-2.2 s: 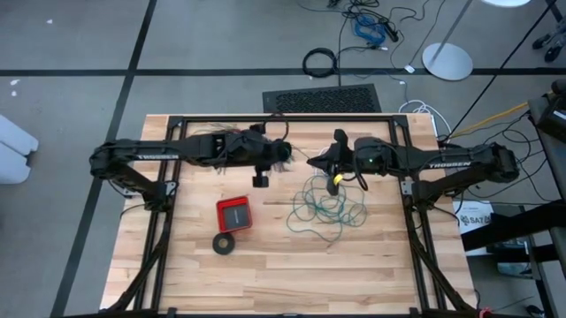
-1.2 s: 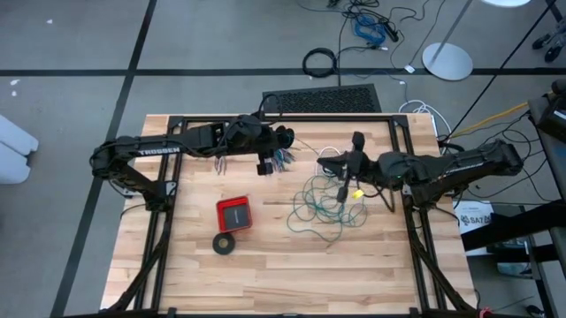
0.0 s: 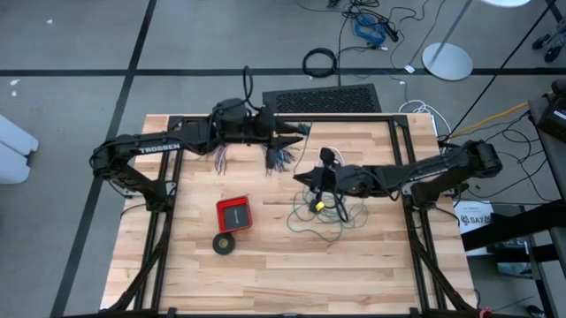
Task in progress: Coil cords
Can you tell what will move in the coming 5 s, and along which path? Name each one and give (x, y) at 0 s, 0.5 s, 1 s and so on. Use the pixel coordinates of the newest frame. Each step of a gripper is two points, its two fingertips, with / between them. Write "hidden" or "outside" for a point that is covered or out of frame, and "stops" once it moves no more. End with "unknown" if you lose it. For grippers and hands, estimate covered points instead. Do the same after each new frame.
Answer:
black wire spool: (303, 130) (302, 144) (291, 161) (287, 156) (294, 145) (302, 134) (299, 135) (292, 129) (286, 122) stops
robot's left gripper: (302, 131)/(303, 138) (299, 146)/(298, 152) (288, 166)/(286, 172) (280, 155)/(280, 161) (292, 135)/(293, 141) (299, 135)/(300, 142) (296, 136)/(296, 142) (289, 127)/(290, 133) (283, 122)/(284, 129) stops
robot's right gripper: (295, 176)/(295, 176) (298, 163)/(298, 163) (303, 150)/(303, 150) (305, 149)/(305, 149) (299, 161)/(299, 161) (295, 164)/(295, 164) (295, 163)/(295, 162) (294, 165)/(295, 164) (296, 171)/(297, 170) (296, 170)/(296, 170) (295, 175)/(297, 168)

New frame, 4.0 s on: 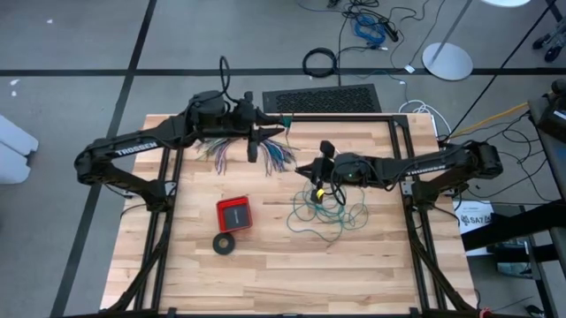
black wire spool: (286, 122) (285, 122) (285, 122) (285, 122) (285, 125) (288, 138) (291, 166) (290, 171) (286, 151) (294, 142) (304, 134)
robot's left gripper: (283, 122)/(284, 129) (282, 123)/(283, 129) (282, 123)/(283, 130) (282, 123)/(283, 130) (283, 124)/(283, 131) (287, 140)/(287, 146) (289, 168)/(288, 174) (286, 178)/(285, 184) (281, 151)/(282, 157) (289, 134)/(290, 140) (302, 135)/(303, 141)
robot's right gripper: (296, 171)/(297, 170) (296, 170)/(296, 170) (295, 175)/(297, 168) (289, 172)/(291, 166) (289, 168)/(289, 168) (290, 160)/(290, 160) (296, 148)/(296, 148) (301, 141)/(301, 141) (306, 146)/(306, 146) (303, 157)/(303, 157) (298, 160)/(298, 160)

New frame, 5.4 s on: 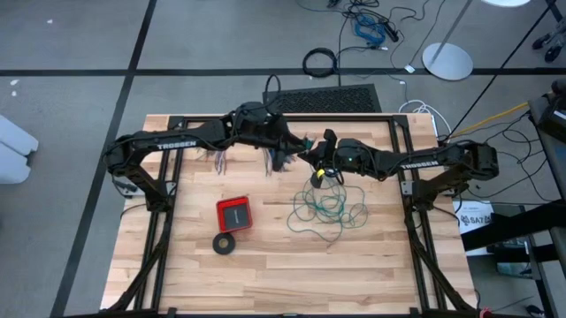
black wire spool: (307, 144) (300, 153) (296, 163) (289, 171) (282, 168) (276, 159) (281, 164) (287, 169) (296, 175) (306, 182) (310, 185)
robot's left gripper: (305, 144)/(305, 149) (298, 155)/(298, 160) (294, 164)/(293, 169) (289, 171)/(287, 175) (277, 171)/(276, 176) (273, 158)/(273, 163) (279, 140)/(280, 146) (290, 129)/(292, 135) (289, 140)/(289, 142) (276, 142)/(277, 151) (281, 166)/(282, 175)
robot's right gripper: (299, 155)/(299, 155) (300, 153)/(300, 152) (300, 159)/(300, 159) (301, 159)/(301, 159) (301, 160)/(301, 159) (299, 156)/(299, 156) (294, 152)/(294, 151) (293, 152)/(293, 152) (294, 158)/(294, 157) (306, 173)/(308, 169) (316, 184)/(317, 180)

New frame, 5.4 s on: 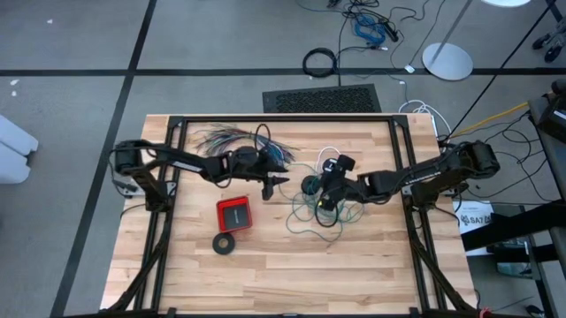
robot's right gripper: (319, 179)/(321, 175) (317, 178)/(319, 174) (314, 168)/(316, 164) (312, 158)/(313, 154) (315, 157)/(317, 152) (313, 170)/(314, 166) (312, 174)/(313, 170) (311, 169)/(311, 164) (311, 176)/(310, 171) (312, 181)/(311, 176) (308, 182)/(307, 172)

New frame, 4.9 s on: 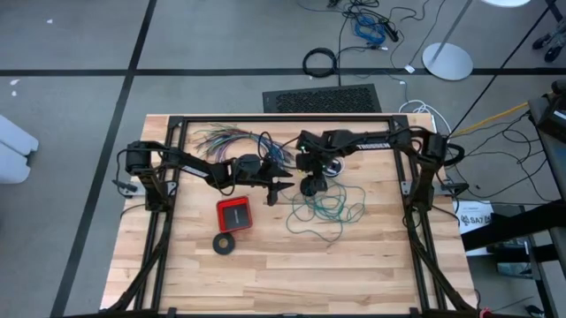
robot's left gripper: (293, 177)/(294, 185) (293, 177)/(294, 185) (293, 177)/(294, 185) (293, 177)/(294, 185) (293, 177)/(294, 185) (293, 177)/(294, 186) (292, 177)/(294, 185) (292, 177)/(294, 185) (292, 171)/(293, 179) (287, 155)/(290, 163) (294, 167)/(296, 175)

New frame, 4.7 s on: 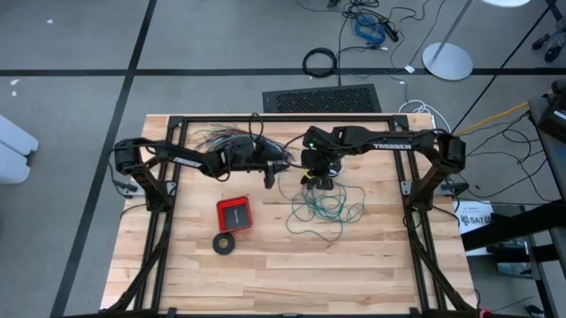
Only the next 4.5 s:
black wire spool: (310, 179) (310, 179) (311, 178) (310, 178) (310, 178) (309, 170) (301, 144) (294, 134) (296, 134) (298, 138)
robot's left gripper: (288, 159)/(290, 167) (298, 170)/(301, 177) (301, 169)/(305, 177) (304, 170)/(307, 177) (305, 172)/(307, 176) (307, 164)/(307, 165) (295, 138)/(295, 138) (289, 129)/(289, 129) (290, 129)/(290, 129) (291, 134)/(291, 134)
robot's right gripper: (311, 175)/(311, 173) (322, 177)/(322, 173) (325, 172)/(325, 168) (324, 173)/(324, 169) (324, 176)/(324, 172) (327, 175)/(328, 171) (320, 167)/(322, 162) (312, 163)/(314, 159) (306, 161)/(308, 157) (303, 160)/(305, 156)

